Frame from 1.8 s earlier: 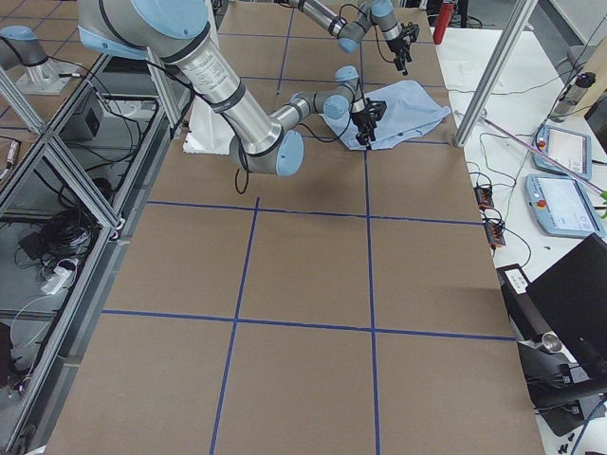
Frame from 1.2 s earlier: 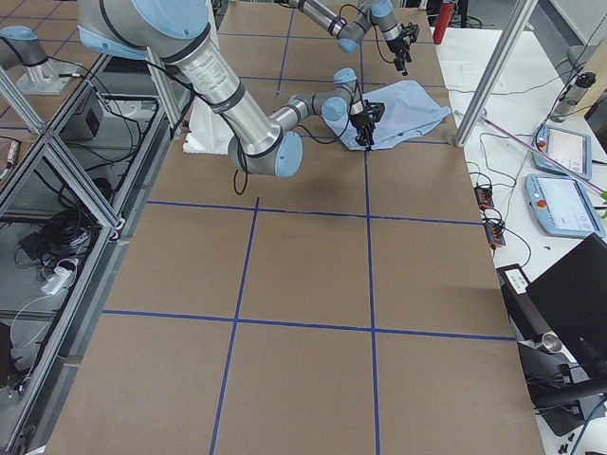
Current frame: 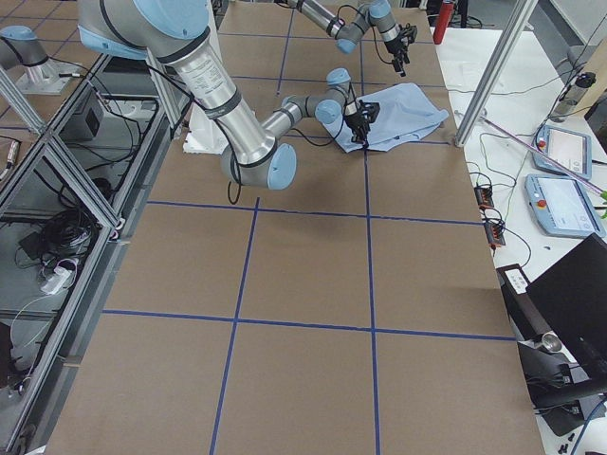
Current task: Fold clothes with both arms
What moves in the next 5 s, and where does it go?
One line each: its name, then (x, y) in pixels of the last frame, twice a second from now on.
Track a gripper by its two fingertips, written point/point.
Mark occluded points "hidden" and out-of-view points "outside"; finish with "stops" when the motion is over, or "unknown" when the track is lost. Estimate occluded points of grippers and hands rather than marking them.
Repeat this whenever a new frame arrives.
light blue shirt: (386, 118) (370, 128) (357, 135) (348, 139) stops
robot's left gripper: (407, 65)/(403, 77) (406, 66)/(402, 77) (405, 65)/(401, 77) (402, 68)/(398, 79) (388, 78)/(385, 88) (369, 79)/(367, 86) stops
robot's right gripper: (366, 148)/(366, 148) (339, 151)/(339, 152) (313, 154)/(313, 154) (307, 157)/(307, 158) (303, 145)/(301, 159) (290, 143)/(291, 158) (288, 150)/(290, 157) (289, 152)/(290, 154) (293, 151)/(293, 151) (291, 164)/(291, 164) (287, 168)/(287, 169)

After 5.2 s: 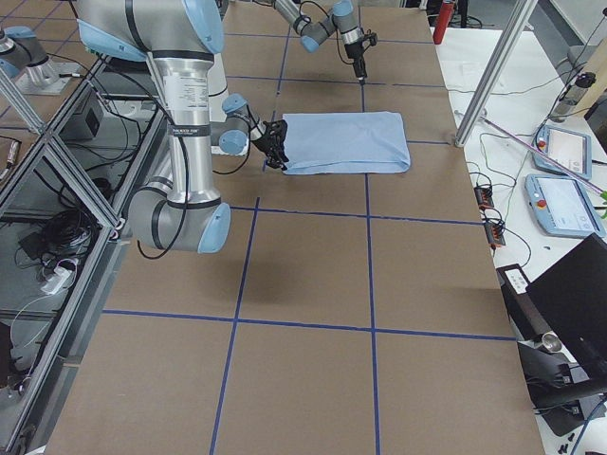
robot's right gripper: (287, 164)/(286, 169) (303, 154)/(301, 169) (305, 160)/(306, 174) (306, 164)/(307, 177) (308, 168)/(310, 180) (310, 175)/(312, 187) (321, 171)/(322, 184) (337, 152)/(338, 166) (343, 155)/(344, 169) stops

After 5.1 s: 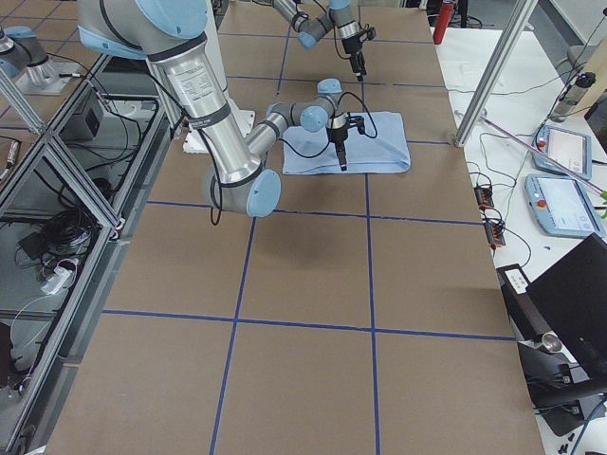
robot's left gripper: (364, 76)/(361, 82) (365, 76)/(361, 82) (365, 76)/(361, 81) (364, 74)/(360, 78) (344, 72)/(341, 76) (312, 84)/(311, 88) (285, 99)/(287, 105) (280, 108)/(282, 114) (289, 109)/(290, 114) (293, 114)/(295, 120) (293, 114)/(295, 121)
robot's right gripper: (342, 157)/(344, 170) (342, 162)/(345, 174) (350, 173)/(355, 185) (360, 175)/(365, 188) (354, 149)/(353, 168) (331, 130)/(323, 151) (314, 136)/(303, 157) (309, 140)/(298, 161) stops

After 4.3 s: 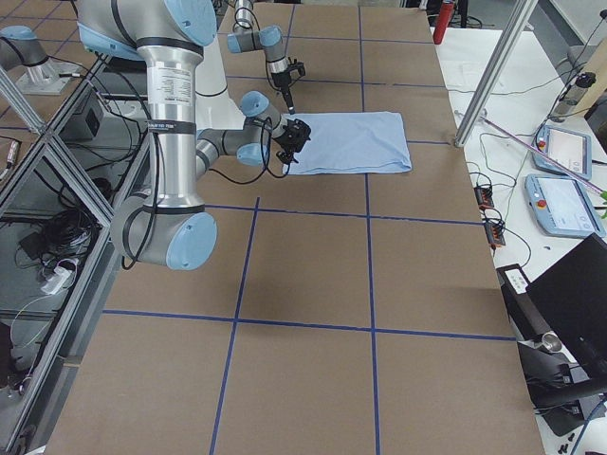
robot's right gripper: (309, 141)/(298, 162) (309, 142)/(298, 163) (309, 142)/(298, 163) (309, 142)/(298, 163) (309, 143)/(298, 164) (310, 143)/(298, 164) (310, 144)/(298, 164) (310, 144)/(298, 164) (310, 144)/(298, 165) (306, 144)/(294, 164) (293, 144)/(278, 159)

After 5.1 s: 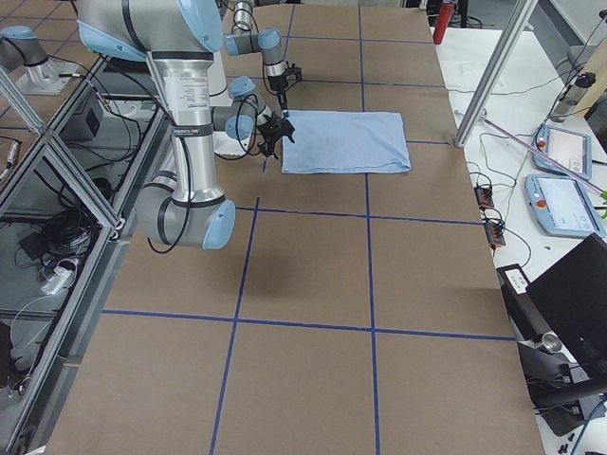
light blue shirt: (345, 142) (345, 142) (345, 142) (345, 142) (345, 142) (345, 142) (344, 140) (344, 139) (336, 136) (315, 132) (308, 136)
robot's left gripper: (287, 117)/(287, 117) (287, 116)/(287, 116) (286, 116)/(286, 116) (286, 116)/(286, 116) (286, 116)/(286, 116) (286, 116)/(286, 116) (286, 116)/(286, 116) (286, 115)/(286, 115) (282, 97)/(282, 98) (272, 69)/(272, 69) (278, 79)/(278, 80)
robot's right gripper: (290, 145)/(275, 159) (291, 149)/(276, 162) (301, 152)/(286, 165) (299, 151)/(284, 163) (299, 152)/(285, 163) (300, 153)/(287, 163) (304, 154)/(293, 161) (302, 156)/(301, 156) (297, 135)/(296, 135) (273, 113)/(272, 113) (276, 122)/(276, 123)

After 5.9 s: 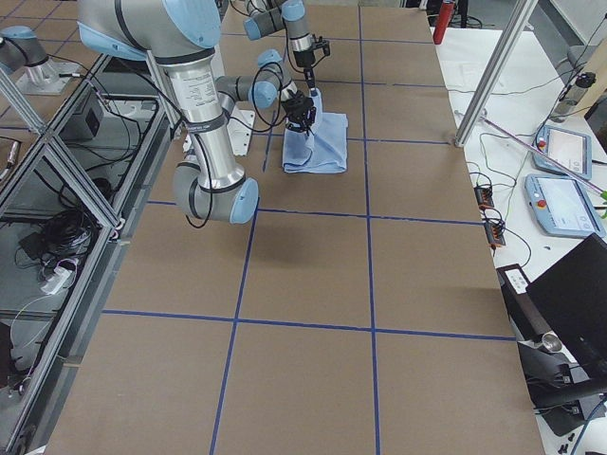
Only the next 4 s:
light blue shirt: (314, 139) (315, 141) (316, 141) (316, 142) (317, 142) (317, 142) (318, 143) (326, 147) (334, 151)
robot's left gripper: (313, 95)/(313, 95) (324, 105)/(324, 106) (325, 107)/(325, 108) (325, 108)/(326, 108) (337, 95)/(336, 102) (342, 86)/(340, 96) stops
robot's right gripper: (311, 136)/(310, 136) (321, 142)/(320, 142) (329, 143)/(328, 143) (335, 143)/(329, 149) (335, 131)/(322, 146) (311, 132)/(306, 146) (321, 141)/(320, 154) (351, 149)/(349, 162) (377, 153)/(377, 167)

